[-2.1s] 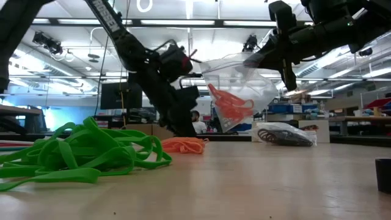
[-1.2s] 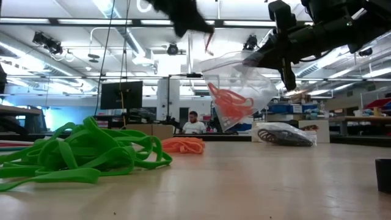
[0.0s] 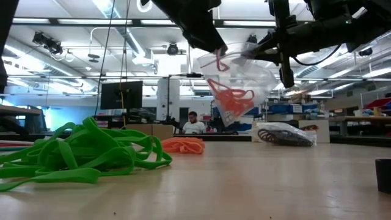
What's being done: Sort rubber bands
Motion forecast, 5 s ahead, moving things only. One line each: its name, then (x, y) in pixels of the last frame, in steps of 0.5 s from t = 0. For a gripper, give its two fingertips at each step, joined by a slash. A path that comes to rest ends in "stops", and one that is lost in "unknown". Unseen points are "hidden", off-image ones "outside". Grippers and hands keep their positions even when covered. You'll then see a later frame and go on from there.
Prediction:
clear zip bag with orange bands: (236, 82) (235, 78) (234, 75) (234, 74) (234, 74) (235, 75) (235, 75) (235, 79) stops
orange rubber band: (221, 62) (224, 74) (228, 87) (229, 92) (230, 93) (230, 94) (231, 94) stops
orange rubber band: (181, 141) (181, 141) (181, 141) (181, 141) (181, 141) (181, 140) (179, 134) (189, 68) (218, 24) (220, 61) (227, 91)
robot's left gripper: (224, 55)/(226, 50) (207, 46)/(209, 42) (182, 73)/(181, 72) (171, 103)/(170, 100) (175, 108)/(175, 105) (176, 137)/(179, 138) (184, 148)/(184, 148) (192, 52)/(192, 52) (222, 19)/(222, 19) (223, 57)/(223, 57) (216, 38)/(220, 37)
robot's right gripper: (242, 55)/(242, 55) (241, 51)/(241, 51) (240, 47)/(240, 47) (240, 48)/(240, 48) (241, 49)/(241, 49) stops

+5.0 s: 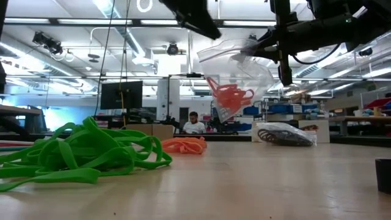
orange rubber band: (232, 97) (232, 97) (232, 96) (232, 96) (232, 96) (232, 96) (232, 96) (232, 96) (233, 97) (234, 99) (236, 104)
orange rubber band: (227, 91) (227, 91) (228, 91) (228, 90) (228, 90) (228, 90) (228, 90) (229, 91) (229, 92) (230, 94) (232, 98)
orange rubber band: (183, 144) (183, 144) (183, 144) (185, 134) (186, 99) (187, 98) (183, 128) (181, 141) (181, 141) (180, 141) (194, 51)
orange rubber band: (174, 148) (174, 148) (174, 148) (176, 141) (180, 109) (181, 108) (175, 138) (173, 149) stops
robot's left gripper: (216, 38)/(220, 37) (179, 79)/(178, 78) (176, 122)/(174, 121) (178, 145)/(178, 146) (190, 89)/(190, 89) (187, 90)/(187, 90) (187, 91)/(186, 90) (168, 129)/(167, 130) (174, 149)/(176, 148) (174, 146)/(174, 146) (195, 49)/(195, 49)

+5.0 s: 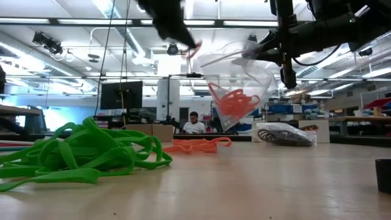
orange rubber band: (194, 51) (220, 45) (223, 56) (228, 80) (237, 96) (238, 99) stops
orange rubber band: (173, 149) (173, 149) (173, 149) (173, 149) (173, 149) (173, 149) (173, 149) (189, 81) (223, 37) (231, 72) (230, 94)
robot's left gripper: (195, 49)/(195, 49) (221, 40)/(221, 40) (224, 51)/(225, 51) (224, 49)/(228, 48) (179, 51)/(176, 48) (166, 113)/(159, 113) (161, 157)/(158, 159) (186, 79)/(186, 79) (216, 38)/(216, 38) (223, 70)/(223, 70) (220, 51)/(223, 48)

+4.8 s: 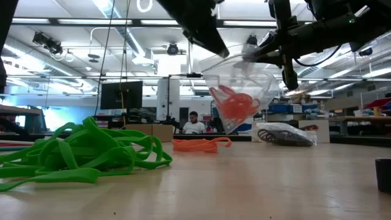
orange rubber band: (230, 94) (232, 95) (233, 97) (233, 99) (234, 99) (234, 100) (234, 100) (234, 101) stops
orange rubber band: (188, 142) (188, 142) (188, 142) (188, 142) (188, 142) (188, 142) (188, 142) (189, 118) (207, 63) (224, 55) (230, 82)
robot's left gripper: (225, 57)/(227, 56) (188, 50)/(188, 52) (175, 88)/(176, 91) (178, 136)/(180, 137) (180, 148)/(180, 148) (186, 122)/(186, 122) (183, 146)/(184, 146) (181, 119)/(181, 119) (199, 56)/(199, 56) (218, 43)/(218, 43) (225, 60)/(226, 60)

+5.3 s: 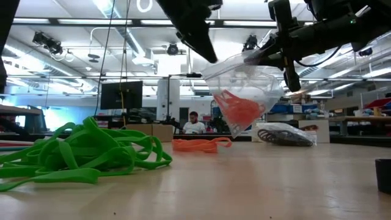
orange rubber band: (181, 142) (181, 142) (181, 142) (181, 142) (209, 75) (227, 41) (233, 56) (240, 104) (241, 108) stops
orange rubber band: (186, 144) (186, 144) (186, 144) (186, 144) (186, 144) (186, 144) (186, 144) (186, 144) (186, 144) (186, 143) (189, 131)
robot's left gripper: (213, 60)/(216, 60) (175, 72)/(174, 73) (176, 126)/(180, 126) (178, 149)/(180, 149) (202, 75)/(202, 75) (235, 46)/(235, 46) (232, 48)/(234, 45) (211, 52)/(213, 50) (183, 86)/(181, 83) (177, 142)/(179, 143) (178, 146)/(178, 146)

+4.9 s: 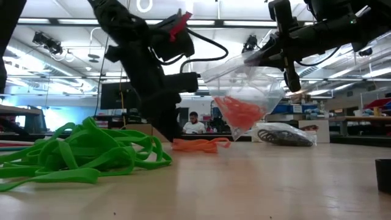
orange rubber band: (185, 143) (202, 82) (215, 79) (228, 76) (231, 92) (240, 105) stops
orange rubber band: (198, 144) (198, 144) (198, 144) (198, 144) (198, 144) (198, 144) (198, 143) (197, 141) (192, 134) (213, 38) (219, 64)
robot's left gripper: (180, 151)/(180, 151) (202, 80)/(202, 80) (226, 26)/(226, 26) (230, 56)/(230, 56) (223, 48)/(225, 48) (192, 56)/(192, 56) (182, 128)/(178, 131) (186, 147)/(183, 148) (187, 128)/(187, 128) (220, 30)/(220, 30) (224, 57)/(224, 57)

